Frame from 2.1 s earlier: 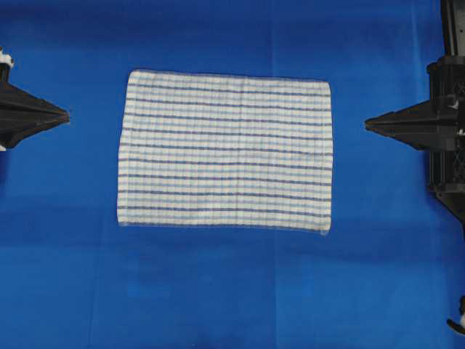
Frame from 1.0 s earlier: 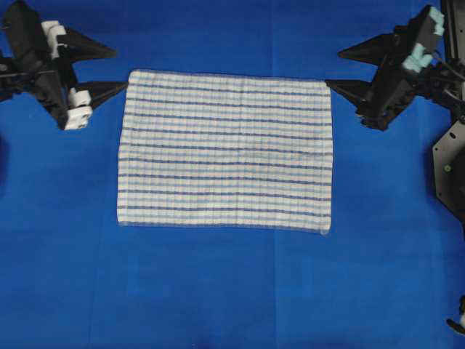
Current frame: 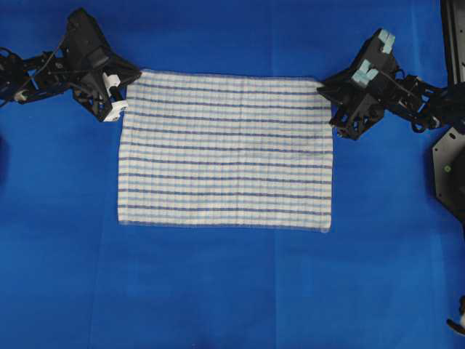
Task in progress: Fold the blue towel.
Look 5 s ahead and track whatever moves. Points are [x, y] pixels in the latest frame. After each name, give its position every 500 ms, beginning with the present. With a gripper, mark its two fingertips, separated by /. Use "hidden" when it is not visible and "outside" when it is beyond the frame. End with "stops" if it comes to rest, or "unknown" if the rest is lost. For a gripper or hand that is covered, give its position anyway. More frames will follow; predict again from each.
blue-striped white towel: [225, 151] [226, 151] [227, 151] [226, 162] [225, 186] stops
robot's left gripper: [138, 71]/[140, 75] [138, 67]/[140, 71] [139, 70]/[141, 74] [135, 114]/[136, 119] [119, 172]/[118, 178] [117, 186]/[116, 191] [121, 175]/[117, 206] [121, 157]/[120, 188] [132, 130]/[134, 160] [138, 138]/[141, 164] [142, 150]/[143, 153]
robot's right gripper: [321, 90]/[327, 83] [321, 87]/[323, 84] [323, 83]/[325, 80] [325, 119]/[326, 116] [336, 168]/[337, 164] [328, 187]/[329, 184] [325, 196]/[329, 179] [322, 204]/[329, 166] [317, 165]/[330, 130] [311, 167]/[324, 137] [314, 159]/[315, 157]

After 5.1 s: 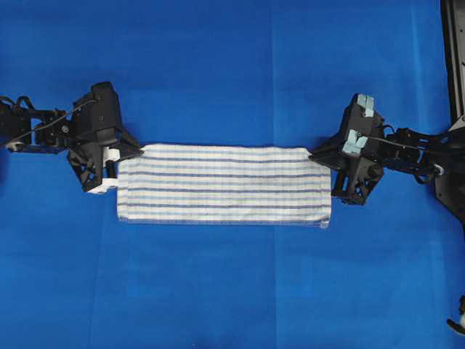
blue-striped white towel: [224, 185] [224, 182] [228, 177] [231, 145] [263, 142] [288, 142] [280, 140] [254, 145] [244, 148] [232, 147] [228, 149]
robot's left gripper: [140, 150]/[140, 153] [136, 148]/[137, 152] [143, 165]/[144, 169] [188, 204]/[188, 209] [259, 223]/[260, 227] [300, 230]/[301, 234] [295, 229]/[295, 233] [260, 234]/[260, 238] [244, 231]/[245, 240] [229, 218]/[233, 254] [193, 184]/[194, 222]
robot's right gripper: [315, 159]/[316, 156] [319, 158]/[320, 155] [314, 145]/[315, 143] [296, 82]/[297, 79] [286, 37]/[287, 35] [289, 31]/[291, 28] [274, 31]/[276, 28] [238, 43]/[239, 40] [226, 46]/[227, 44] [216, 61]/[234, 25] [234, 54]/[252, 17]

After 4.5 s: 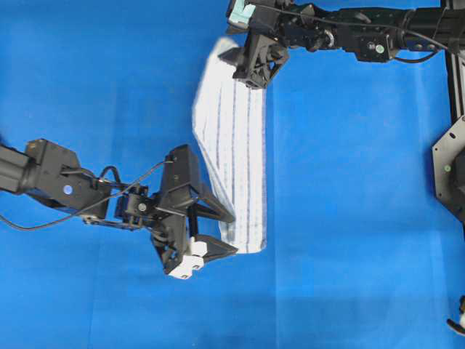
blue-striped white towel: [232, 147] [229, 149] [226, 151] [226, 151] [226, 151] [226, 151] [225, 149] [223, 146] [223, 146] [223, 146] [222, 165]
robot's left gripper: [232, 218]/[236, 254] [194, 188]/[196, 226] [183, 113]/[188, 151] [175, 93]/[183, 131] [177, 52]/[190, 86] [187, 32]/[204, 60] [191, 34]/[207, 60] [201, 49]/[204, 53] [201, 50]/[203, 55] [198, 47]/[200, 51] [199, 88]/[201, 94]
robot's right gripper: [217, 60]/[233, 27] [230, 54]/[248, 17] [274, 72]/[292, 36] [286, 79]/[305, 44] [275, 65]/[297, 32] [259, 57]/[284, 31] [257, 62]/[283, 40] [258, 63]/[262, 59] [258, 61]/[262, 58] [258, 51]/[262, 47] [257, 85]/[260, 82]

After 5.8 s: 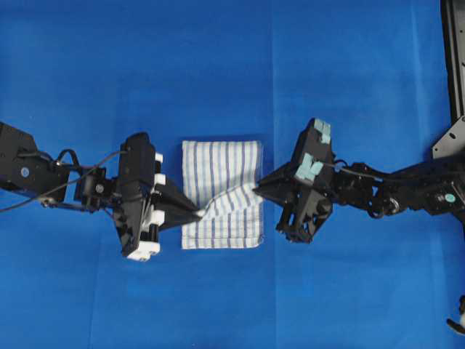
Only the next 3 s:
robot's left gripper: [199, 211]/[199, 218] [195, 228]/[195, 235] [195, 225]/[195, 233] [189, 207]/[189, 237] [173, 201]/[168, 235] [125, 175]/[115, 212] [78, 146]/[69, 184]
robot's right gripper: [257, 190]/[259, 186] [251, 211]/[253, 206] [252, 213]/[254, 208] [249, 230]/[262, 194] [267, 217]/[276, 174] [320, 192]/[323, 143] [357, 181]/[358, 133]

